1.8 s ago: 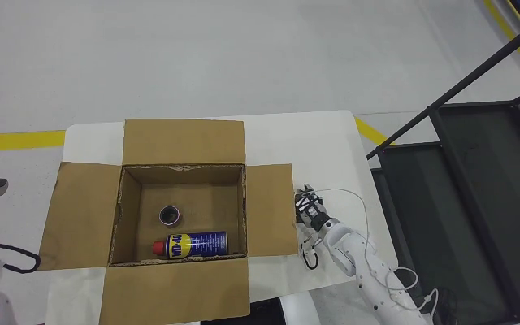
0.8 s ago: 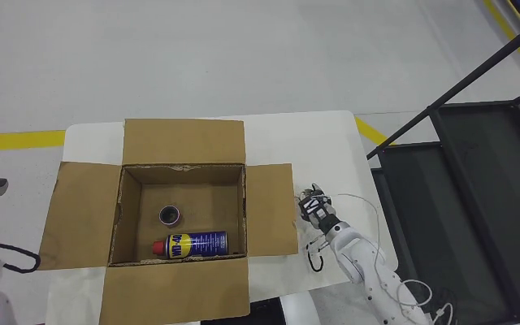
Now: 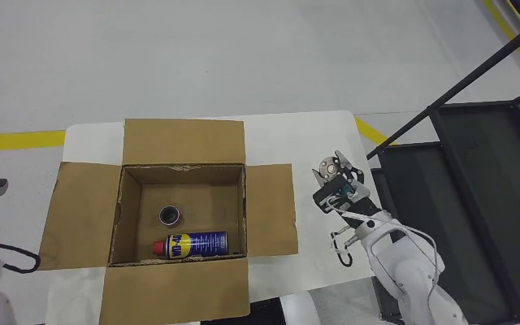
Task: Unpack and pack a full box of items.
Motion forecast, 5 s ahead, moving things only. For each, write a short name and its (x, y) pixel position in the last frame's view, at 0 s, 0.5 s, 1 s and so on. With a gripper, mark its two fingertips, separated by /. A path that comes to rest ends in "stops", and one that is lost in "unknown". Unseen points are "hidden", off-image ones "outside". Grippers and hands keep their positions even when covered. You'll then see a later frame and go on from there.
silver metal flange: (330, 168) (254, 168) (199, 171) (171, 188) hidden hidden hidden hidden hidden hidden hidden
robot's right gripper: (311, 170)/(328, 156) (235, 174)/(245, 152) (188, 180)/(190, 156) (161, 208)/(161, 185) (163, 221)/(168, 200) (178, 216)/(184, 198) (187, 212)/(193, 195) (188, 207)/(194, 191) (188, 210)/(194, 194) (190, 209)/(196, 192) (190, 211)/(199, 186)

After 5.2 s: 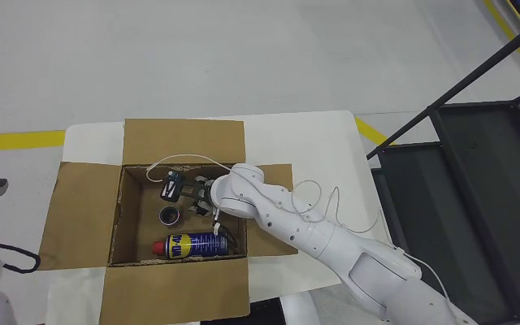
robot's right gripper: (190, 214)/(201, 182) (187, 209)/(195, 184) (173, 193)/(173, 193) (168, 183)/(168, 182) (184, 192)/(200, 148) (210, 199)/(233, 142) (249, 193)/(276, 143) (283, 194)/(312, 153) (297, 194)/(327, 157) (297, 194)/(327, 157) (305, 184)/(336, 156)

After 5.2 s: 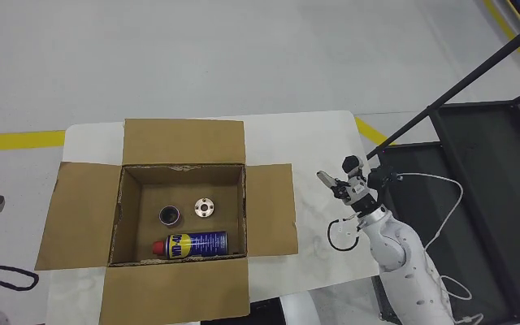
silver metal flange: (204, 208) (204, 208) (204, 208) (204, 208) (204, 208) (197, 209) (192, 210) (190, 210) hidden hidden hidden
brown cardboard box: (180, 214) (180, 214) (180, 214) (180, 214) (180, 214) (172, 217) (167, 219) stops
WD-40 spray can: (190, 245) (190, 245) (190, 245) (190, 245) (190, 245) (184, 248) (180, 249) stops
dark metal sleeve: (170, 216) (170, 216) (170, 216) (170, 216) (170, 216) (163, 219) (158, 221) stops
robot's right gripper: (316, 175)/(346, 156) (297, 174)/(318, 163) (286, 185)/(300, 177) (285, 182)/(294, 175) (255, 188)/(267, 177) (219, 197)/(239, 181) (217, 189)/(234, 172) (201, 202)/(210, 189) (185, 217)/(196, 203) (185, 213)/(197, 198) (188, 215)/(199, 199)

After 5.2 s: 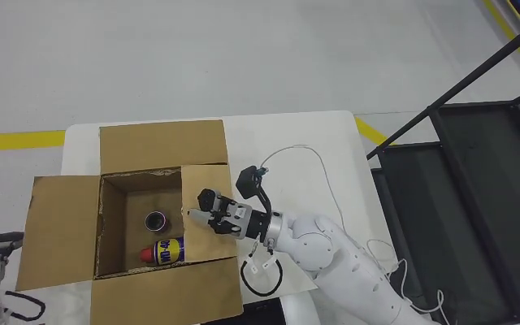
robot's left gripper: (10, 227)/outside (22, 214)/outside (43, 195)/outside (101, 193)/(62, 185) (125, 191)/(99, 175) (137, 197)/(119, 179) (140, 200)/(127, 181) (133, 194)/(119, 178) (67, 188)/(41, 197) (7, 211)/outside outside
robot's right gripper: (186, 216)/(197, 199) (193, 224)/(215, 186) (193, 224)/(216, 185) (203, 220)/(224, 182) (188, 221)/(215, 187) (172, 225)/(204, 192) (173, 226)/(204, 195) (172, 224)/(204, 193) (175, 211)/(208, 180) (188, 171)/(222, 151) (201, 157)/(236, 145)

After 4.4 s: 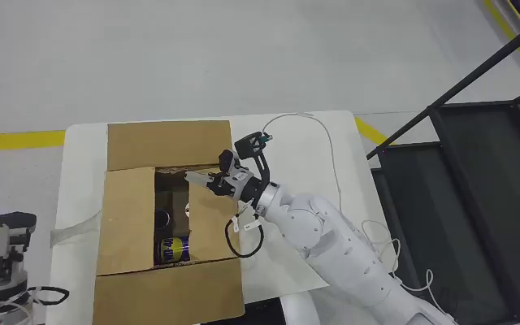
robot's left gripper: (16, 208)/outside outside stops
robot's right gripper: (185, 177)/(220, 156) (200, 159)/(233, 146) (201, 157)/(236, 145) (202, 134)/(236, 132) (211, 119)/(243, 125) (208, 120)/(232, 125) (208, 120)/(224, 124) (210, 120)/(226, 124) (209, 123)/(224, 124) (206, 136)/(222, 131) (200, 171)/(219, 153)

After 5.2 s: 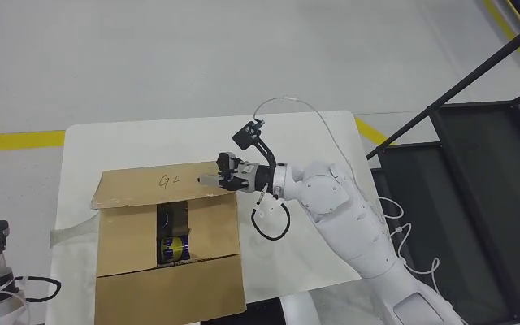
robot's right gripper: (198, 183)/(217, 162) (191, 194)/(209, 176) (188, 199)/(204, 181) (189, 203)/(205, 184) (195, 200)/(217, 174) (198, 202)/(217, 177) (244, 216)/(250, 199) (253, 279)/(263, 258) (231, 301)/(238, 282) (220, 293)/(222, 287) (222, 289)/(223, 278)

